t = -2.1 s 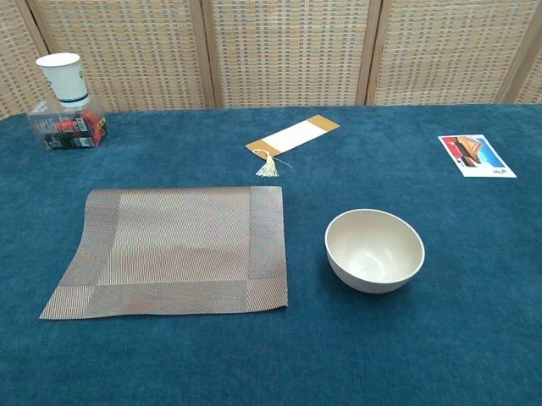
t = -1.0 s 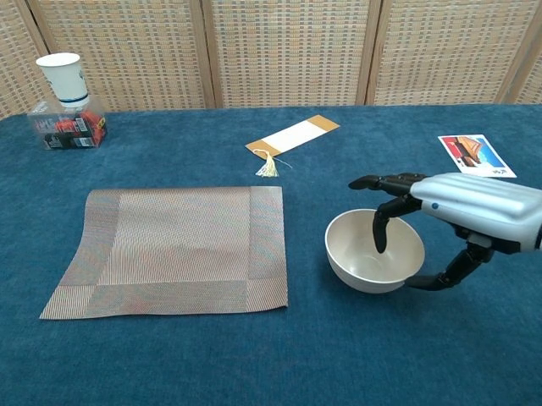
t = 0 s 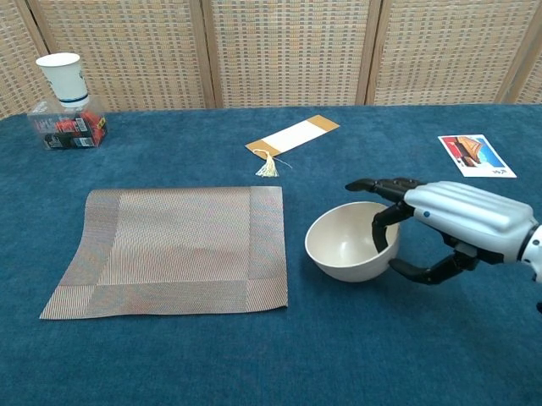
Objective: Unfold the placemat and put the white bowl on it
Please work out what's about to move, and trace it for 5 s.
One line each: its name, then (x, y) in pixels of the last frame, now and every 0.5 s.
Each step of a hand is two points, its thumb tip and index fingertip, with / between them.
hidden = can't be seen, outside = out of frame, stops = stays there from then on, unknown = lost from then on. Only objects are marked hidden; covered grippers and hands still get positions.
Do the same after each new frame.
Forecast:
white bowl: (352, 242) (390, 130) (451, 134) (465, 153) (473, 159) stops
left robot hand: outside outside outside outside outside outside (0, 332)/(40, 288) (24, 321)/(57, 280) (43, 323)/(69, 286) (49, 317)/(71, 286) (49, 308)/(67, 287)
right robot hand: (392, 263)/(383, 251) (421, 144)/(416, 127) (471, 142)/(467, 127) (490, 170)/(476, 139) (505, 191)/(477, 134) outside outside outside outside outside outside

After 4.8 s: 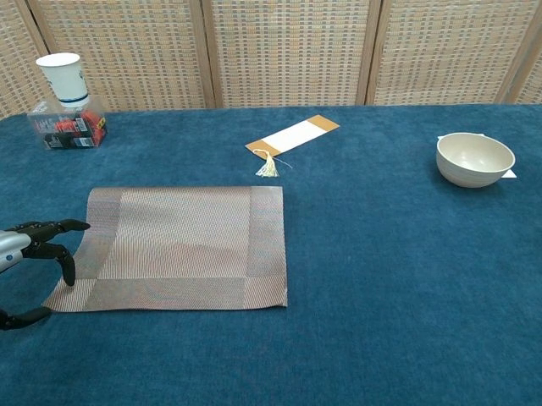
beige woven placemat: (177, 250) (178, 249) (178, 249) (178, 250) (177, 253) (154, 288) (142, 304) (127, 278) (117, 256) (118, 253) (120, 257)
left robot hand: (48, 311)/(70, 283) (51, 304)/(62, 292) (51, 292)/(58, 293) (42, 282)/(49, 286) (37, 293)/(46, 299) (7, 349)/(14, 357) (3, 337)/(6, 339) (17, 164)/(30, 157) outside outside outside

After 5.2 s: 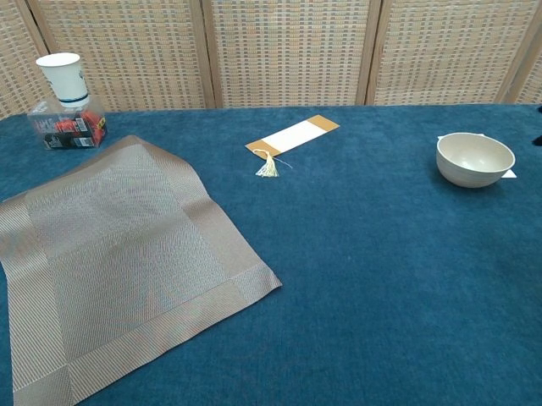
beige woven placemat: (120, 257) (120, 257) (120, 257) (120, 257) (120, 257) (121, 258) (126, 264) (149, 282) (242, 281) (283, 269) (283, 264)
right robot hand: (540, 220)/(534, 143) (447, 254)/(386, 201) (331, 274)/(294, 247) (296, 292)/(267, 274) (284, 297)/(257, 280) (272, 282)/(254, 275) (269, 263)/(266, 276) (297, 255)/(302, 277) (369, 214)/(347, 207) (380, 185)/(354, 171) (405, 167)/(331, 153)

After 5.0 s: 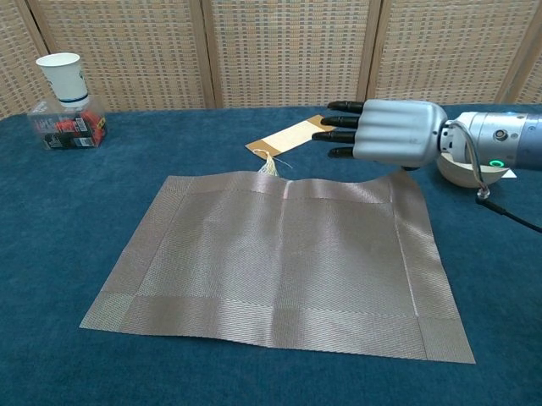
beige woven placemat: (283, 264) (283, 265) (283, 265) (283, 265) (283, 265) (283, 265) (283, 265) (280, 267) (269, 274) (244, 285) (230, 290)
left robot hand: outside outside (0, 312)/(66, 204) (42, 324)/(95, 250) (75, 324)/(116, 267) (88, 329)/(126, 276) (93, 325)/(128, 279) (104, 301)/(130, 281) (103, 287)/(115, 288) (78, 284)/(93, 292) (62, 285)/(86, 282)
right robot hand: (405, 167)/(331, 153) (433, 142)/(351, 90) outside outside outside outside outside outside outside outside outside

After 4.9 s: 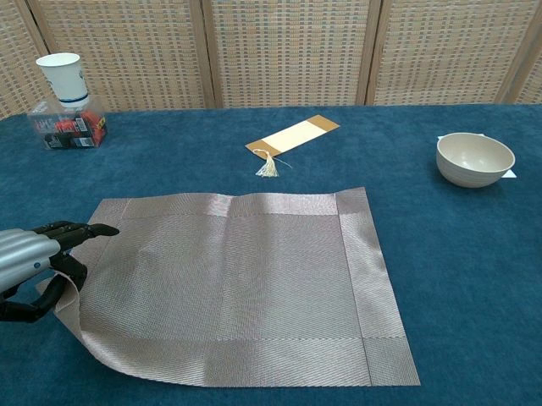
white bowl: (475, 160) (475, 160) (475, 160) (475, 160) (475, 160) (475, 160) (470, 157) (465, 156) (447, 135) (383, 126) (267, 191)
beige woven placemat: (231, 289) (225, 291) (215, 293) stops
left robot hand: (62, 279)/(76, 290) (55, 292)/(100, 234) (8, 234)/(29, 118) (3, 74)/(0, 0) outside outside outside outside outside outside outside
right robot hand: outside outside outside outside (519, 203)/(471, 136) (515, 196)/(484, 153) (494, 179)/(482, 157) (485, 167)/(478, 146) (478, 143)/(470, 120) (423, 134)/(413, 109) (311, 194)/(295, 169)

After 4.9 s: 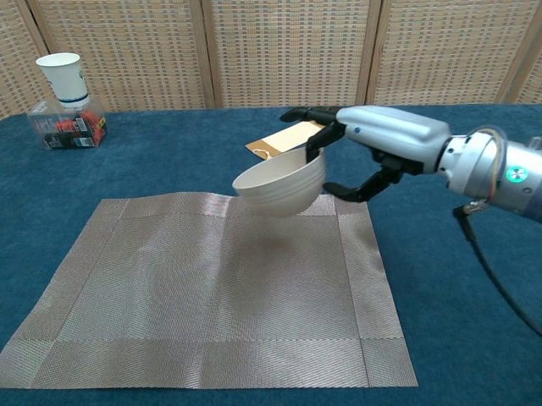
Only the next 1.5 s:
white bowl: (280, 183) (212, 223) (241, 250) (238, 249)
right robot hand: (326, 186)/(310, 162) (252, 225)/(235, 199) (290, 276)/(229, 209) (438, 215)/(363, 131)

